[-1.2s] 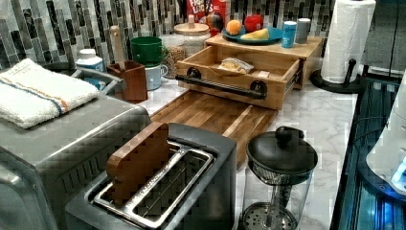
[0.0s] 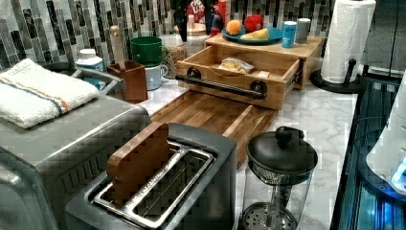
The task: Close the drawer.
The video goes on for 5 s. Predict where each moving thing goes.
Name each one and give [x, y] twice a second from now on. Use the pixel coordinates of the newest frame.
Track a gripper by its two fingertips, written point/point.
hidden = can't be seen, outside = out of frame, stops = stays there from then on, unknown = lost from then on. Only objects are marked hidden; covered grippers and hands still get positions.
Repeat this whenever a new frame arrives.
wooden drawer with black handle: [240, 74] [240, 74] [240, 74] [240, 74] [240, 74] [243, 72] [248, 67] [253, 63] [259, 59] stops
black robot gripper: [184, 41]/[211, 35] [185, 64]/[193, 59] [186, 82]/[190, 80] [192, 100]/[195, 98] [213, 107]/[215, 105] [217, 102]/[219, 100] [222, 95]/[224, 93] [227, 87]/[229, 86] [232, 80]/[233, 79] stops

